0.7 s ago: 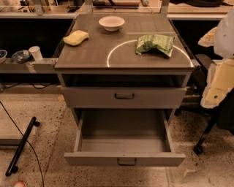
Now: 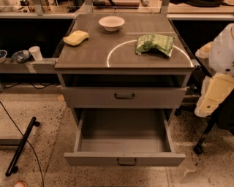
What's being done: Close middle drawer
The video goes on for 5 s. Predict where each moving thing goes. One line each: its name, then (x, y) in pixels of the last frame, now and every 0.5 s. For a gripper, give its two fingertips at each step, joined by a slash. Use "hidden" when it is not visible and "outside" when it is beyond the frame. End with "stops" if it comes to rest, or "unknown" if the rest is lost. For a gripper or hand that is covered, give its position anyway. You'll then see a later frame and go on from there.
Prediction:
white robot gripper with yellow fingers: (196, 54)/(200, 114) (188, 91)/(190, 145) (179, 129)/(180, 176) (176, 132)/(172, 179) (173, 136)/(164, 182) (169, 141)/(158, 183) (161, 149)/(155, 179) (154, 157)/(153, 175) (149, 164)/(150, 172) (145, 167)/(146, 169) (140, 165)/(140, 167)

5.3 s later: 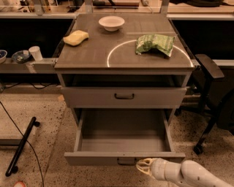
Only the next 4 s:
gray drawer with black handle: (124, 136) (124, 133) (124, 129) (124, 124) (124, 122) (124, 122) (124, 121) (124, 115) (124, 112)
white robot gripper with yellow fingers: (137, 164)/(137, 166) (136, 160)/(133, 172) (137, 154)/(132, 176) (139, 147)/(132, 181) (135, 144)/(129, 168) (134, 145)/(133, 153) (134, 143)/(132, 149) (139, 133)/(130, 155) (143, 129)/(131, 160)

